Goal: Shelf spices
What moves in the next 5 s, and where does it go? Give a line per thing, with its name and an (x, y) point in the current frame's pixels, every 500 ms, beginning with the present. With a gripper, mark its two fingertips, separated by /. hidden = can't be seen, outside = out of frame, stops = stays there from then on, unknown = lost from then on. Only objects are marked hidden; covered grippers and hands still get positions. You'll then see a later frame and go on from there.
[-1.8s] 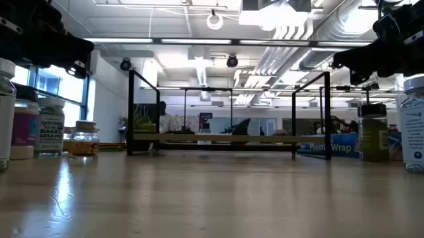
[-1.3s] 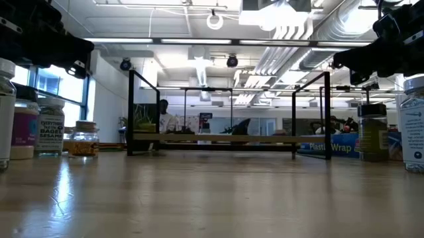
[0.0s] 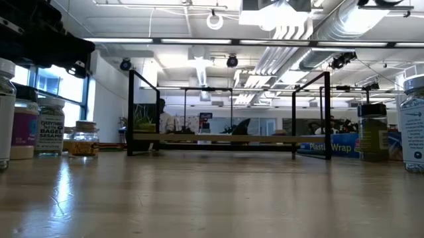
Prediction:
green spice jar with black lid: (373, 132) (373, 132) (373, 132) (373, 132) (373, 132) (375, 132) (345, 99) (294, 43) (258, 41) (247, 120) (249, 121)
robot's left gripper: (95, 48)/(95, 48) (106, 53)/(106, 53) stops
robot's right gripper: outside outside (362, 33)/(362, 33) (384, 80)/(372, 87) (375, 108)/(361, 112) (374, 116)/(360, 120) (381, 104)/(371, 107) outside/(333, 9) (236, 53)/(237, 61) (244, 107)/(245, 109) (248, 107)/(249, 110)

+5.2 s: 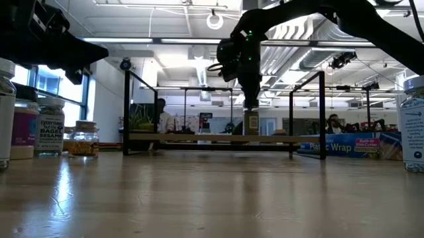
green spice jar with black lid: (251, 121) (249, 108) (252, 117) stops
robot's right gripper: (249, 106)/(250, 109) (247, 97)/(249, 101) (248, 106)/(249, 110) (246, 108)/(249, 112) (236, 84)/(240, 87) outside/(272, 7) outside outside outside outside outside

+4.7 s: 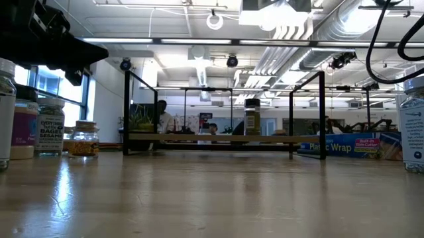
red spice jar with black lid: hidden hidden (296, 4) (282, 27) (264, 56) (249, 82) (248, 97) (248, 111) (250, 114) (250, 114) (253, 113)
robot's right gripper: outside outside outside (252, 52)/(260, 62) (255, 77)/(263, 83) (261, 67)/(261, 73) (258, 91)/(257, 95) (258, 97)/(257, 100) (257, 93)/(257, 97) (248, 94)/(248, 100) (254, 102)/(254, 105)

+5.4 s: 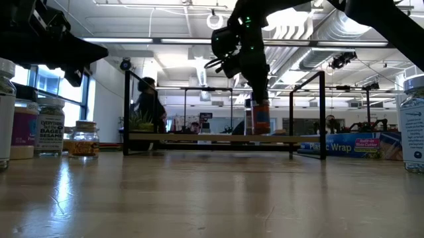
robot's right gripper: (260, 103)/(261, 105) (255, 103)/(257, 106) (252, 103)/(255, 106) (253, 103)/(256, 106) (251, 104)/(254, 106) (249, 87)/(252, 87) (266, 9)/(264, 19) outside outside outside outside

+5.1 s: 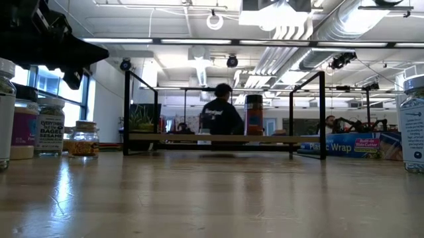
orange spice jar with black lid: hidden hidden hidden (291, 21) (278, 66) (266, 100) (262, 105) (258, 111) stops
robot's left gripper: (109, 54)/(109, 54) (109, 54)/(109, 54) (110, 55)/(110, 55) (110, 56)/(110, 56) (111, 56)/(111, 56) (111, 56)/(111, 56) (110, 56)/(110, 56) (110, 56)/(110, 56) (111, 56)/(110, 56) (111, 40)/(111, 40) (110, 31)/(110, 31)
robot's right gripper: outside outside outside outside (270, 75)/(273, 81) (263, 88)/(267, 91) (257, 89)/(263, 93) (255, 91)/(262, 93) (250, 62)/(257, 67) outside/(274, 3) outside

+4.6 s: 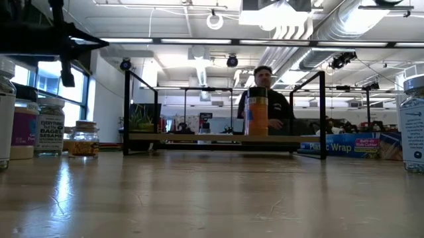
garlic powder jar with purple label: (20, 122) (20, 122) (20, 122) (20, 122) (20, 122) (21, 122) (25, 122) (28, 122) (68, 77) (131, 37) (226, 64)
robot's left gripper: (110, 44)/(110, 44) (111, 23)/(111, 23) (98, 15)/(98, 14) (29, 28)/(29, 18) (0, 42)/(3, 21) (10, 66)/(14, 54) (8, 97)/(18, 93) (25, 107)/(35, 105) (48, 80)/(51, 70) (129, 30)/(134, 15) (227, 56)/(238, 46)
robot's right gripper: outside outside outside/(279, 1) outside/(278, 1) outside/(278, 1) outside/(278, 1) outside/(278, 1) outside/(278, 1) outside/(279, 1) outside outside

